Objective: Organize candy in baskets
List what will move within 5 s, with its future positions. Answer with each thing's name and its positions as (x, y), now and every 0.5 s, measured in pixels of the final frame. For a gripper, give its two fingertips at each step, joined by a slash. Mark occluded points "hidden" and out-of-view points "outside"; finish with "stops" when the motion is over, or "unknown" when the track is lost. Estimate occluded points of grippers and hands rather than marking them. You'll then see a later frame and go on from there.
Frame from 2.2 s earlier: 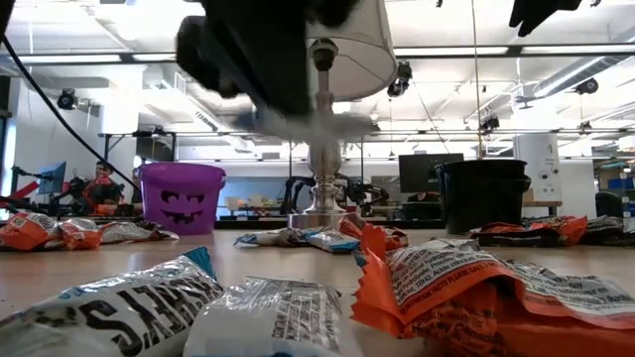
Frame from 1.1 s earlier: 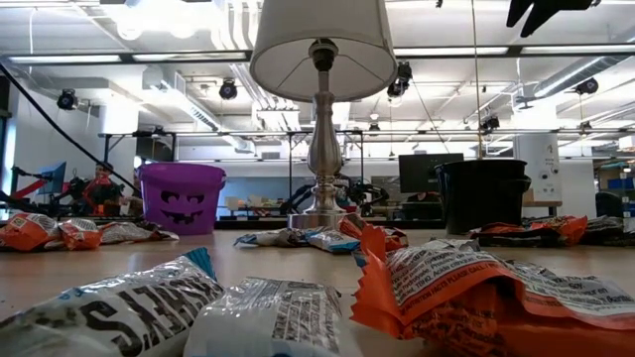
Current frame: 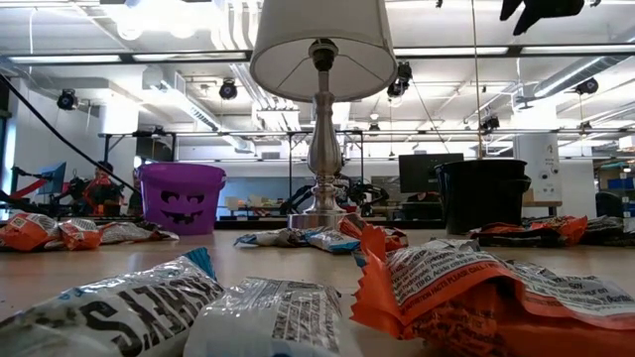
orange wrapped candy: (367, 231) (367, 231) (367, 231) (367, 231) (367, 231) (367, 231) (367, 231) (368, 232) (372, 233) (386, 234) (395, 180)
robot's left gripper: outside outside outside outside stops
robot's right gripper: (503, 22)/(514, 35) (496, 15)/(508, 31) (466, 17)/(477, 36) (427, 17)/(435, 41) (390, 115)/(401, 130) (369, 191)/(385, 196) (372, 226)/(392, 225) (373, 228)/(395, 228) (377, 238)/(396, 238) (394, 254)/(407, 253) (405, 199)/(405, 199)

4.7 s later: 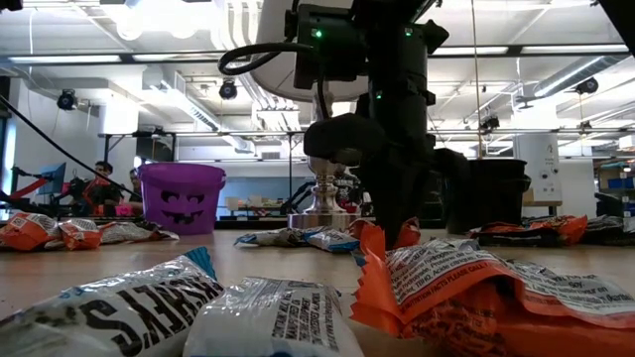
orange wrapped candy: (386, 233) (401, 145) (444, 111) (462, 103) (474, 111) (487, 108) (492, 103) (489, 105) hidden hidden hidden
silver table lamp with white shade: (323, 111) (323, 111) (323, 111) (323, 111) (333, 112) stops
robot's left gripper: (5, 2)/outside (5, 2)/outside (5, 2)/outside (5, 2)/outside (12, 3)/outside (12, 3)/outside (12, 3)/outside (12, 3)/outside (12, 3)/outside (11, 4)/outside outside
robot's right gripper: (400, 251)/(401, 251) (407, 150)/(407, 150) (451, 118)/(451, 118) (468, 109)/(468, 109) (479, 114)/(480, 114) (494, 111)/(494, 111) (498, 107)/(498, 107) (495, 109)/(495, 109) (496, 113)/(501, 113) (494, 95)/(502, 97) (506, 56)/(516, 61)

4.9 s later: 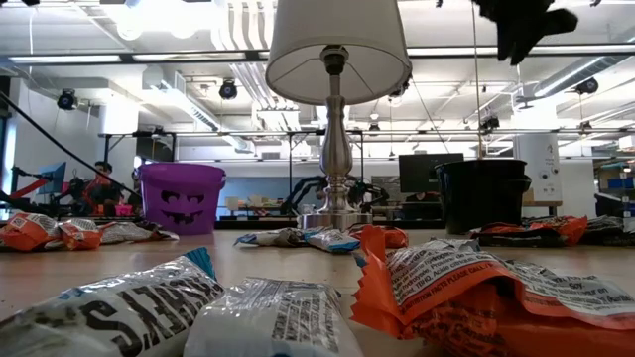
white and blue candy bar: (330, 239) (330, 239) (330, 239) (330, 239) (330, 239) (330, 239) (330, 239) (330, 239) (332, 240) (335, 238) (346, 132)
robot's left gripper: outside (103, 21)/(96, 10) (193, 24)/(199, 5) (260, 69)/(262, 59) (276, 132)/(295, 125) (300, 197)/(326, 189) (311, 210)/(339, 203) (314, 216)/(341, 208) (315, 245)/(343, 239) (334, 241)/(336, 241) (360, 139)/(360, 139)

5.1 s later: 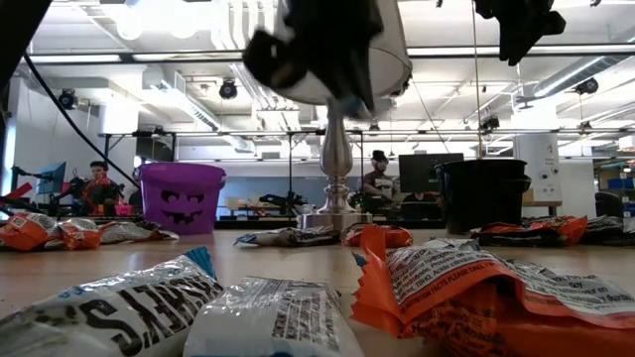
white and blue candy bar: (349, 105) (277, 13) hidden hidden hidden hidden hidden hidden hidden hidden hidden
robot's left gripper: (357, 106)/(357, 106) (271, 18)/(271, 18) outside outside outside outside (5, 25)/(2, 12) (95, 98)/(108, 95) (56, 150)/(70, 151) (49, 176)/(65, 178) (50, 183)/(67, 185)

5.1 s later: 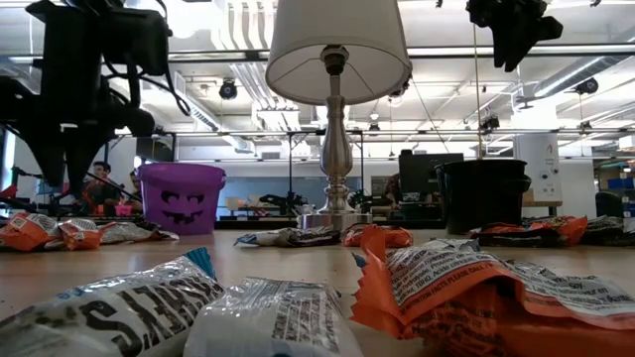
dark wrapped candy: hidden hidden hidden hidden hidden hidden hidden hidden (151, 123) (176, 124) hidden
robot's left gripper: (56, 185)/(72, 186) (56, 196)/(69, 199) (51, 206)/(60, 210) (52, 218)/(61, 221) (47, 229)/(57, 232) (51, 234)/(52, 235) (61, 206)/(61, 206) (101, 136)/(101, 136) (151, 118)/(151, 118) (176, 125)/(177, 125) (174, 128)/(178, 129)

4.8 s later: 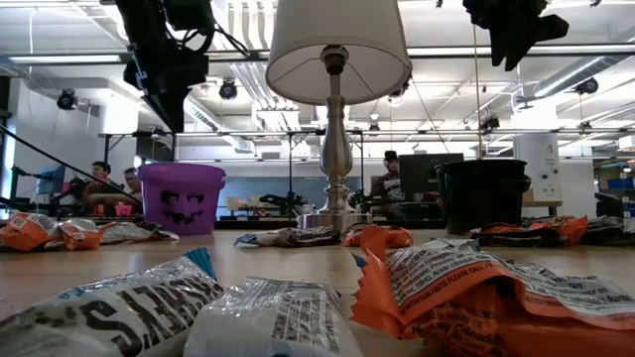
white and blue candy bar: (429, 254) (429, 254) (429, 254) (429, 254) (429, 254) (429, 254) (429, 254) (429, 254) (427, 254) (422, 248) (367, 169)
robot's left gripper: (176, 130)/(179, 131) (172, 112)/(175, 111) (160, 92)/(163, 89) (150, 92)/(153, 89) (147, 87)/(149, 85) (147, 88)/(149, 85) (149, 86)/(152, 83) (149, 86)/(152, 83) (149, 87)/(152, 83) (149, 87)/(152, 83) (150, 84)/(152, 78)
robot's right gripper: (497, 66)/(507, 71) (493, 34)/(502, 46) outside outside outside/(504, 7) (474, 48)/(451, 86) (450, 153)/(420, 173) (456, 207)/(423, 220) (462, 234)/(427, 243) (461, 275)/(443, 278) (405, 186)/(404, 186)

